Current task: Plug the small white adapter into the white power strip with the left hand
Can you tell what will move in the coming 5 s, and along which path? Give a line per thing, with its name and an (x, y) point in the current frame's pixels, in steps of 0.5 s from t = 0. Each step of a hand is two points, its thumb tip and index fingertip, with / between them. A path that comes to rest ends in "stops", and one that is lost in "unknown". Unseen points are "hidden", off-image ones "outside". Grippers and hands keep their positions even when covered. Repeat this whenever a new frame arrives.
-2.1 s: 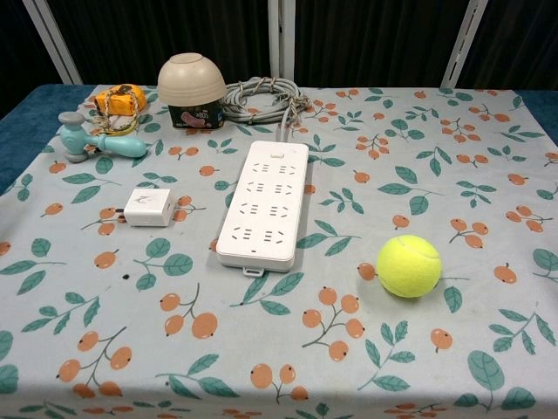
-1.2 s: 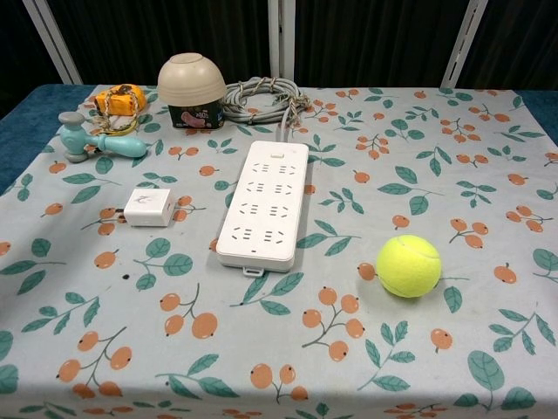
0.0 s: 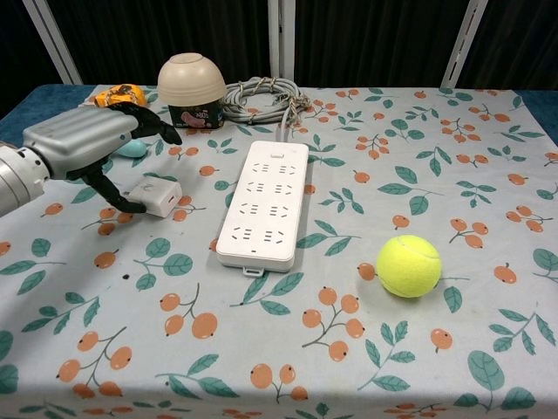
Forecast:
small white adapter: (154, 196) (154, 196) (156, 193) (159, 188) (158, 190) (158, 190) (159, 190) (167, 184) (186, 160) (180, 164) (174, 182)
left robot hand: (144, 209)/(179, 142) (135, 228)/(167, 168) (139, 230)/(167, 175) (147, 224)/(170, 174) (148, 212)/(166, 167) (160, 210)/(175, 174) (167, 207)/(182, 179) (177, 201)/(187, 178) (199, 173)/(200, 150) (194, 174)/(192, 153) (186, 189)/(185, 168)

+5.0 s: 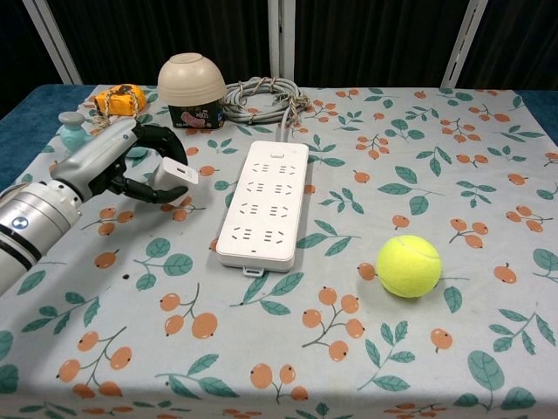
small white adapter: (174, 182) (168, 184) (161, 184) (161, 184) (161, 184) (162, 184) (164, 181) (212, 141) (258, 139) (271, 162) (268, 165)
left robot hand: (186, 189)/(185, 168) (178, 195)/(181, 169) (168, 198)/(179, 162) (161, 199)/(182, 156) (164, 197)/(189, 159) (165, 192)/(183, 162) (162, 191)/(175, 164) (211, 149)/(217, 120) (257, 147)/(262, 118) (272, 170)/(279, 142) (269, 173)/(276, 145)

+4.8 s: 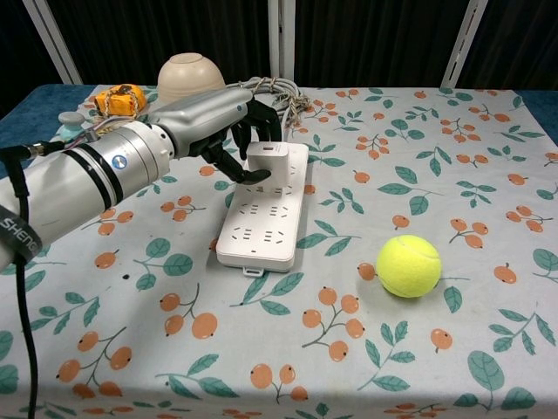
left robot hand: (269, 173)/(276, 145) (269, 174)/(276, 146) (269, 180)/(276, 151) (268, 185)/(274, 154) (260, 189)/(266, 155) (259, 189)/(282, 152) (266, 168)/(289, 142) (294, 124)/(312, 107) (327, 98)/(334, 97) (337, 91)/(341, 96) (329, 101)/(334, 104)

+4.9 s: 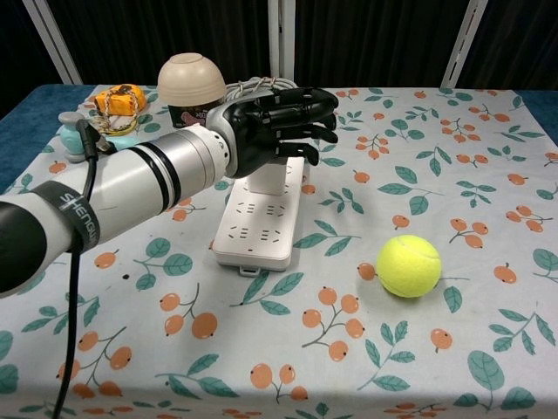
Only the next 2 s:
left robot hand: (331, 101)/(337, 104) (319, 100)/(324, 103) (313, 101)/(319, 103) (309, 64)/(316, 67) (217, 13)/(229, 18)

